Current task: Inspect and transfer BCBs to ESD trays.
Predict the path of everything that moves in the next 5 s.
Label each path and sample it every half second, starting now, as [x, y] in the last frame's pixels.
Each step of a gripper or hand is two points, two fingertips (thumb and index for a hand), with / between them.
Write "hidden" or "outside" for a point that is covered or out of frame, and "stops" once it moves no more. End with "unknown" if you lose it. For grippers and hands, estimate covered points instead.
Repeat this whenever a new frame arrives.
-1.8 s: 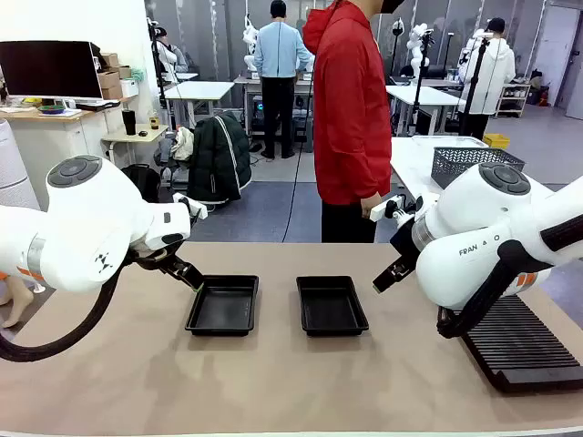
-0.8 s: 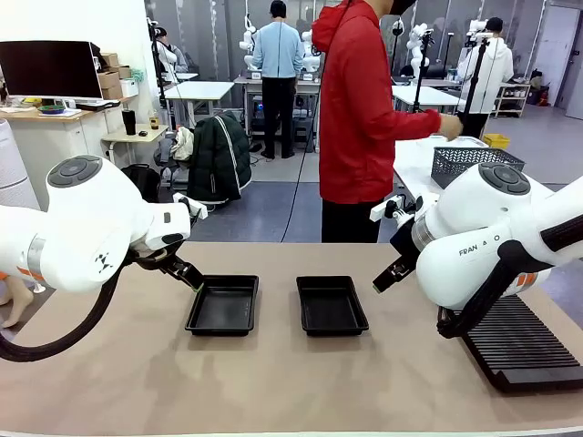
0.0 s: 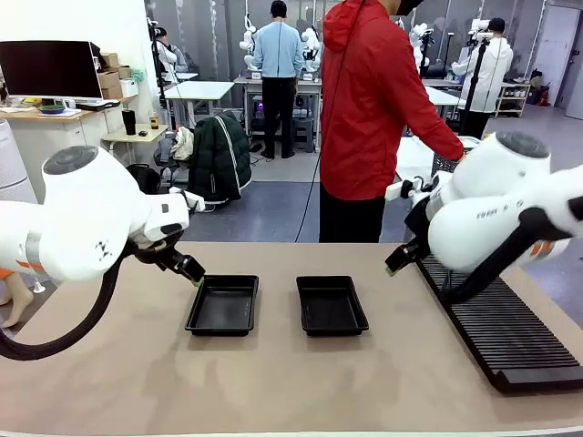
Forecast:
green circuit board: hidden hidden [466, 116] [458, 115] [453, 116] [457, 117] [460, 118] [458, 117] [454, 119] stops
hand on the left: [474, 170]/[475, 178] [474, 162]/[476, 171] [475, 127]/[478, 134] [465, 106]/[467, 112] [458, 108]/[459, 113] [447, 113]/[447, 120] [437, 120]/[437, 127] [441, 120]/[440, 128] [444, 119]/[443, 127] [449, 118]/[448, 125] [451, 117]/[450, 124]
hand on the right: outside outside [468, 105]/[475, 99] [458, 106]/[465, 101] [451, 107]/[457, 103] [449, 113]/[465, 103] [448, 118]/[470, 103] [446, 117]/[467, 103] [444, 117]/[455, 113] [441, 114]/[448, 114] [440, 113]/[446, 113]
robot's left gripper: [199, 282]/[168, 266] [190, 230]/[154, 230] [168, 177]/[131, 190] [142, 139]/[104, 162] [117, 119]/[77, 149] [111, 113]/[71, 144] [111, 113]/[71, 143] [111, 113]/[71, 143] [109, 111]/[68, 137] [109, 97]/[66, 119] [110, 92]/[66, 113]
robot's right gripper: [419, 257]/[390, 272] [445, 223]/[412, 226] [483, 195]/[446, 186] [519, 164]/[483, 140] [543, 144]/[508, 115] [547, 138]/[512, 109] [549, 129]/[514, 102] stops

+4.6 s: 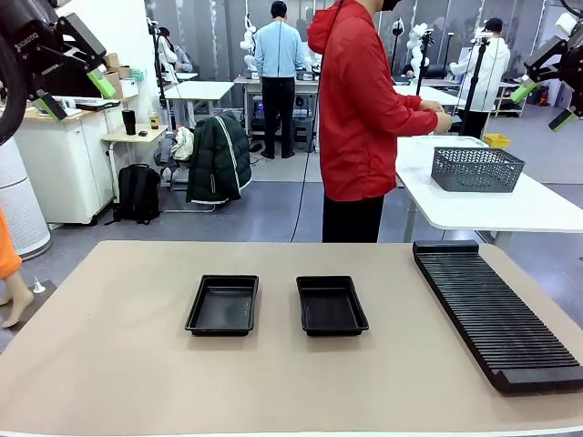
green circuit board: [451, 121] [451, 120] [451, 120] [451, 119] [452, 118] [453, 116] [454, 114] [454, 115] [451, 113] [443, 117] [435, 123]
hand on the left: [450, 117]/[449, 125] [451, 117]/[450, 124] [452, 117]/[451, 123] [452, 116]/[453, 123] [453, 115]/[455, 122] [453, 115]/[455, 121] [454, 116]/[454, 120] [452, 117]/[451, 122] [450, 116]/[449, 121] [446, 115]/[443, 124] [441, 115]/[435, 127]

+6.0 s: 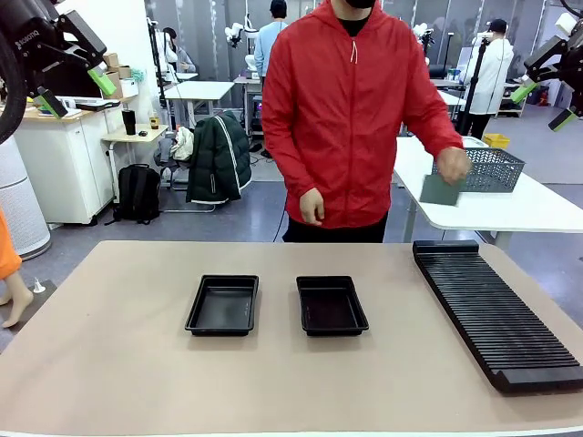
green circuit board: [442, 189] [478, 263] [492, 296] [494, 300] stops
hand on the left: [322, 218]/[319, 225] [309, 223]/[305, 229] [304, 225]/[301, 230] [303, 224]/[300, 230] [292, 233]/[290, 238] [306, 236]/[302, 244] [356, 210]/[355, 218] [413, 177]/[416, 184] [470, 143]/[478, 150] [477, 149]/[485, 155] [471, 164]/[478, 170]
hand on the right: [450, 182]/[459, 180] [480, 250]/[488, 253] [495, 281]/[501, 288] [496, 277]/[510, 287] [445, 224]/[461, 230] [410, 200]/[420, 207] outside outside outside outside outside
robot's right gripper: [548, 129]/[513, 103] [548, 129]/[513, 103] [548, 129]/[513, 103] [548, 129]/[513, 103] [548, 129]/[513, 103] [548, 129]/[513, 103] [548, 129]/[513, 103] [543, 133]/[510, 109] [528, 143]/[507, 132] [522, 180]/[521, 188] [514, 211]/[527, 235]

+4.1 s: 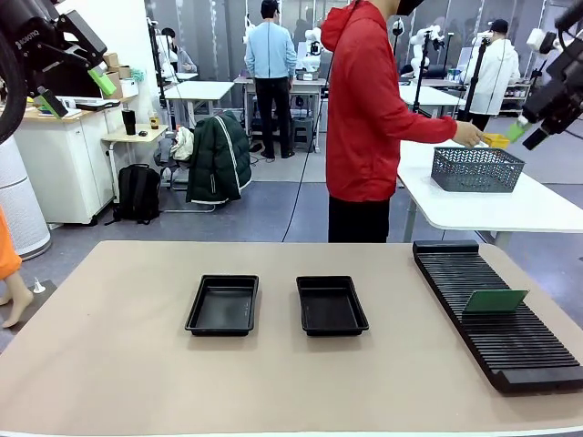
green circuit board: hidden hidden hidden hidden [463, 108] [455, 109] [450, 109] [451, 106] [449, 109] [450, 120] [449, 121]
hand on the left: [482, 137]/[490, 143] [476, 152]/[483, 158] [470, 168]/[476, 173] [470, 138]/[475, 144] [470, 108]/[473, 116] [461, 104]/[463, 111] [453, 108]/[453, 116] [444, 117]/[443, 125] [442, 111]/[441, 119] [446, 118]/[445, 125] [453, 116]/[451, 124]
hand on the right: outside outside outside outside [461, 104]/[470, 98] [452, 104]/[461, 100] [445, 105]/[456, 99] [443, 111]/[465, 92] [442, 111]/[462, 99] [443, 116]/[451, 117] [443, 113]/[449, 113]
robot's right gripper: [524, 151]/[508, 143] [521, 187]/[523, 198] [512, 218]/[527, 243] [501, 241]/[520, 270] [496, 263]/[516, 293] [490, 278]/[510, 307] [490, 278]/[510, 307] [490, 279]/[510, 307] [490, 285]/[504, 306] [493, 293]/[504, 306] [497, 297]/[504, 305]

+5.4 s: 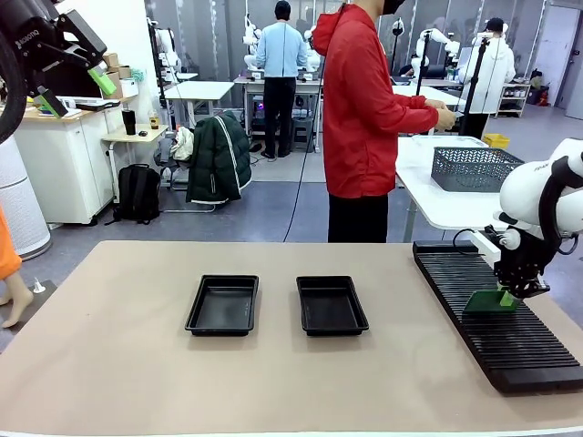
green circuit board: [495, 301] [495, 296] [496, 290] [518, 243] [546, 186] [548, 176] [550, 168] [550, 168] [546, 169] [552, 186] [572, 221]
green circuit board: [450, 118] [451, 119] [452, 120] [453, 116] [455, 111] [450, 109] [444, 107] [422, 138] [449, 157] [476, 230] [484, 277]
hand on the left: [454, 116]/[453, 123] [453, 116]/[454, 125] [453, 117]/[454, 126] [454, 115]/[455, 122] [456, 111]/[456, 117] [449, 105]/[453, 117] [441, 102]/[448, 117] [418, 129]/[415, 149] [359, 187]/[360, 197] [333, 207]/[338, 214] [326, 211]/[331, 218]
hand on the right: [442, 111]/[448, 112] [441, 111]/[447, 111] [440, 110]/[447, 109] [442, 111]/[450, 110] [445, 113]/[455, 110] [438, 106]/[449, 104] [432, 100]/[445, 97] [416, 126]/[424, 130] [447, 144]/[455, 151] [475, 216]/[483, 224] [482, 263]/[489, 272]
robot's right gripper: [500, 300]/[504, 305] [501, 298]/[503, 300] [502, 291]/[503, 291] [519, 246]/[520, 247] [553, 183]/[554, 184] [559, 164]/[560, 164] [559, 165]/[560, 166] [559, 165]/[560, 166] [557, 167]/[558, 167] [563, 178]/[564, 178] outside

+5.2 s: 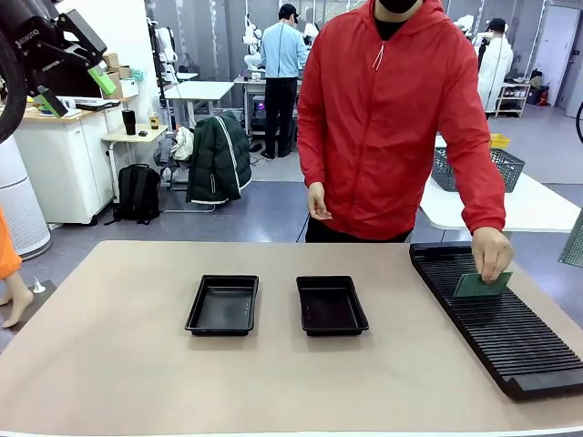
green circuit board: [581, 239] [581, 245] [581, 244] [562, 242] [528, 240] [451, 233] [381, 243] [315, 257] [259, 262] [233, 266] [229, 267]
hand on the left: [325, 211]/[331, 218] [321, 213]/[325, 219] [316, 216]/[319, 223] [332, 213]/[333, 220] [362, 205]/[362, 213] [406, 174]/[403, 181] outside outside [475, 164]/[479, 169] [471, 168]/[475, 175] outside
hand on the right: [480, 272]/[487, 280] [460, 239]/[473, 245] [419, 205]/[430, 208] [398, 193]/[405, 197] [394, 185]/[401, 190] outside outside outside outside outside outside
robot's right gripper: outside outside outside outside [551, 239]/[551, 239] [449, 227]/[448, 227] [386, 235]/[385, 235] [317, 255]/[316, 254] [264, 258]/[263, 258] [237, 262]/[236, 261] [233, 262]/[232, 261]

